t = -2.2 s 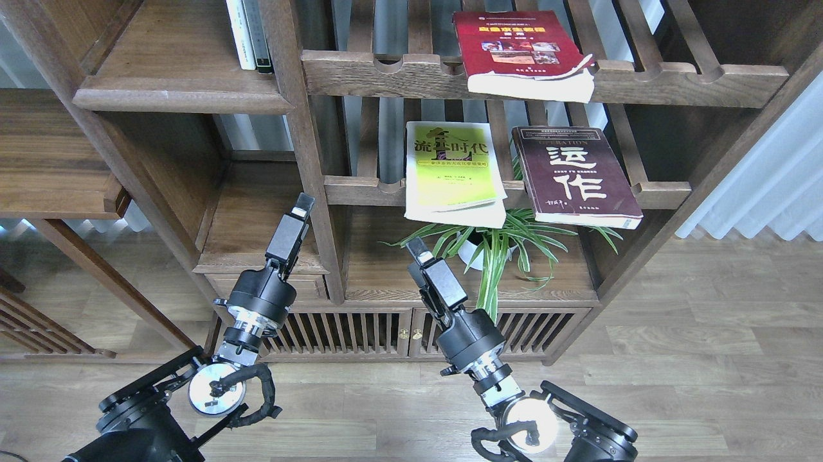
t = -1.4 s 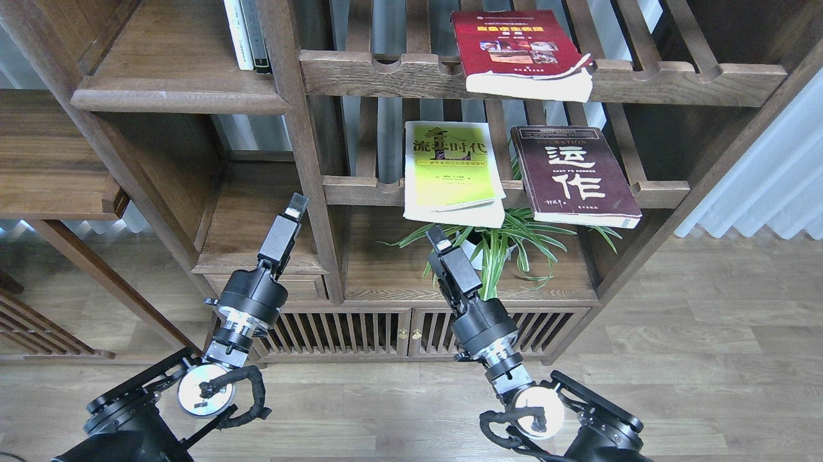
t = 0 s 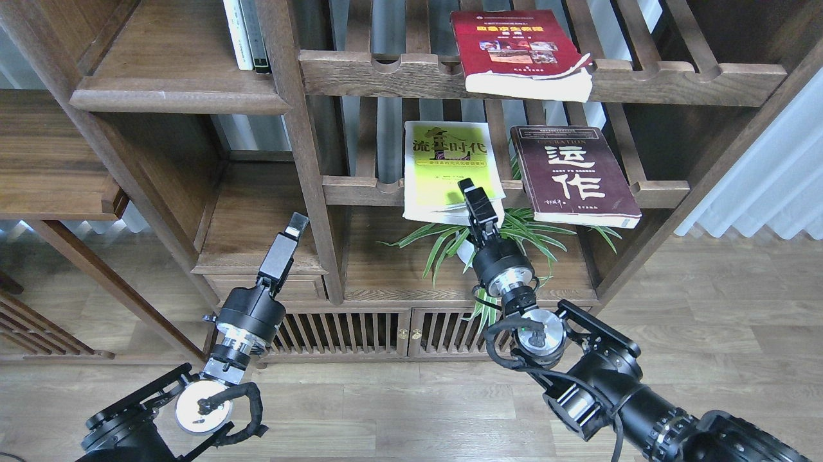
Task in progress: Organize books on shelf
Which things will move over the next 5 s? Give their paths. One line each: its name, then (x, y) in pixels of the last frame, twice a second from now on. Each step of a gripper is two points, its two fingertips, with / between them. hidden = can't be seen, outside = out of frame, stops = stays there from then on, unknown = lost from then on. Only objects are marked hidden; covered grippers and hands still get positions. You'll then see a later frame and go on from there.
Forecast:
yellow-green book: (453, 173) (453, 173) (453, 173) (453, 173) (453, 171) (453, 169) (433, 151) (441, 170) (438, 206) (406, 255) (382, 281)
robot's left gripper: (276, 217)/(329, 243) (275, 218)/(327, 245) (274, 218)/(327, 245) (274, 217)/(327, 244) (273, 218)/(325, 245) (271, 221)/(324, 246) (263, 224)/(316, 246) (245, 217)/(298, 233) (249, 217)/(301, 233) (261, 233)/(311, 253) (294, 254)/(340, 280)
robot's right gripper: (493, 196)/(445, 215) (501, 196)/(455, 214) (495, 196)/(450, 214) (489, 191)/(458, 202) (484, 190)/(474, 193) (478, 182)/(477, 183) (460, 168)/(458, 168) (481, 194)/(479, 194) (466, 244)/(465, 244) (437, 269)/(436, 270) (420, 289)/(418, 290)

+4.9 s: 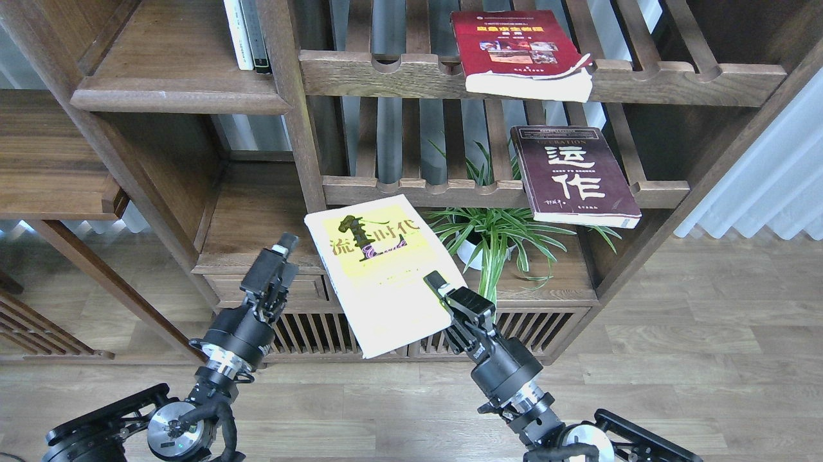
yellow-green book: (387, 273) (365, 305) (366, 309) (365, 307) (361, 302) (356, 299) (350, 295) (360, 295) (371, 306) (375, 258) (375, 188)
robot's left gripper: (283, 247)/(331, 271) (316, 274)/(360, 303) (330, 277)/(366, 301) (345, 288)/(356, 295) (352, 290)/(355, 292) (345, 285)/(346, 286) (336, 287)/(336, 287) (347, 272)/(347, 272) (358, 289)/(358, 289) (358, 238)/(358, 238) (389, 174)/(389, 174)
robot's right gripper: (425, 282)/(424, 283) (410, 301)/(409, 302) (402, 310)/(401, 311) (398, 311)/(396, 312) (400, 308)/(398, 309) (400, 304)/(392, 310) (420, 300)/(384, 328) (449, 278)/(405, 303) (453, 271)/(410, 294) (453, 266)/(410, 289) (454, 262)/(411, 285)

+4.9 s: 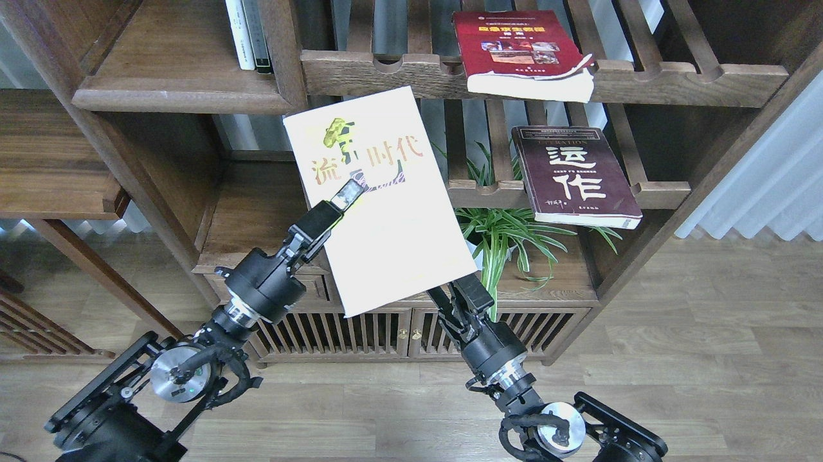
yellow-green book: (379, 200) (353, 116) (335, 42) (271, 5) (142, 3) (55, 3) (30, 5) (9, 3) (22, 0) (86, 0) (145, 3)
robot's left gripper: (379, 181)/(379, 181) (354, 115)/(354, 115) outside outside outside outside outside outside outside outside outside
robot's right gripper: (454, 263)/(411, 286) (458, 263)/(415, 286) (460, 259)/(418, 282) (462, 260)/(420, 283) (451, 256)/(409, 279) (440, 248)/(398, 272) (424, 249)/(382, 276) (419, 252)/(377, 280) stops

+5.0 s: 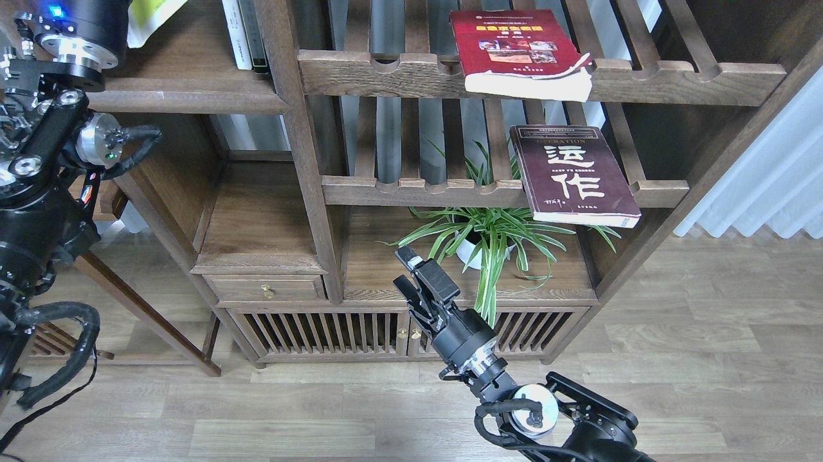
yellow-green book: (144, 3) (160, 5) (188, 11) (204, 15) (207, 23) stops
robot's right gripper: (420, 253)/(377, 281) (418, 251)/(374, 279) (418, 249)/(374, 277) (420, 247)/(377, 275) (420, 248)/(376, 276) (421, 247)/(377, 275) (436, 233)/(388, 259) (460, 213)/(410, 234) (471, 203)/(420, 221) (469, 202)/(418, 221) (482, 214)/(433, 230)

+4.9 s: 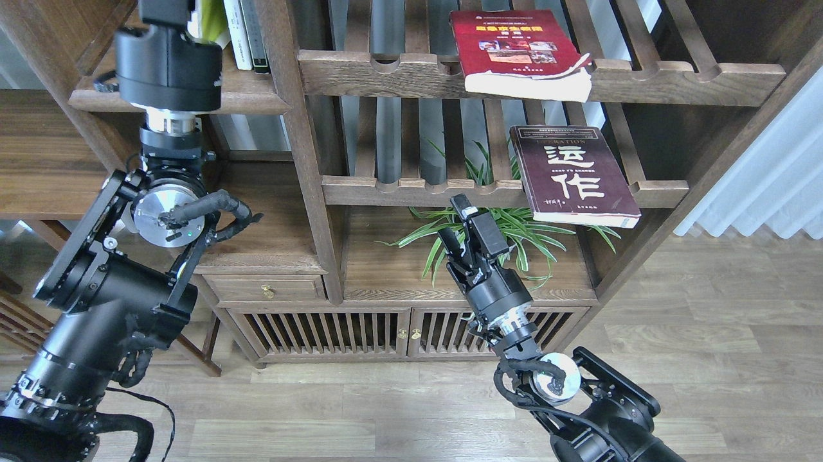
maroon book with large white characters: (575, 176) (575, 176) (575, 176) (575, 176) (575, 175) (575, 173) (575, 171) (579, 169) (581, 158) (539, 176) (493, 187)
robot's left gripper: outside (244, 33)/(331, 75) (281, 113)/(352, 151) (298, 146)/(359, 187) (309, 144)/(370, 187) (313, 141)/(374, 185) (317, 142)/(377, 186) (317, 143)/(377, 187) (314, 165)/(375, 203) (305, 184)/(361, 219) (281, 190)/(335, 222)
robot's right gripper: (474, 209)/(424, 227) (524, 221)/(475, 234) (566, 217)/(518, 229) (575, 208)/(527, 220) (578, 196)/(530, 208) (576, 194)/(534, 204) (573, 192)/(552, 195) (567, 193)/(564, 194) (568, 185)/(564, 186) (536, 191)/(533, 191) (496, 211)/(493, 212)

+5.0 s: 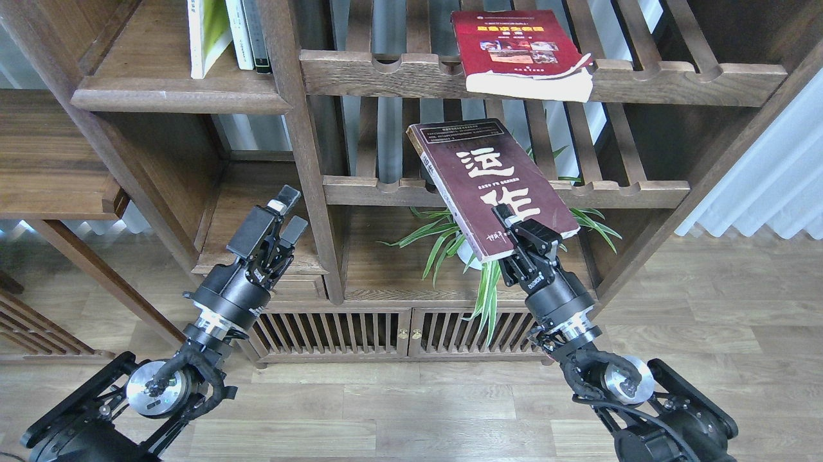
maroon book with large white characters: (491, 187) (450, 216) (433, 228) (420, 237) (408, 244) (396, 250) (393, 253) (392, 247) (392, 242) (387, 239) (379, 236)
robot's left gripper: (281, 190)/(335, 222) (298, 202)/(350, 235) (303, 203)/(355, 236) (318, 218)/(369, 247) (328, 227)/(377, 256) (337, 225)/(387, 254) (350, 226)/(388, 249) (373, 225)/(385, 233) (379, 229)/(384, 232) (371, 228)/(376, 231) (364, 227)/(370, 231)
robot's right gripper: (494, 211)/(492, 212) (455, 239)/(452, 240) (437, 256)/(435, 257) (431, 259)/(429, 261) (417, 268)/(415, 270) (409, 274)/(407, 276) (408, 276)/(406, 278) (406, 277)/(403, 279) (406, 276)/(403, 279) (420, 264)/(398, 284) (451, 244)/(410, 278)

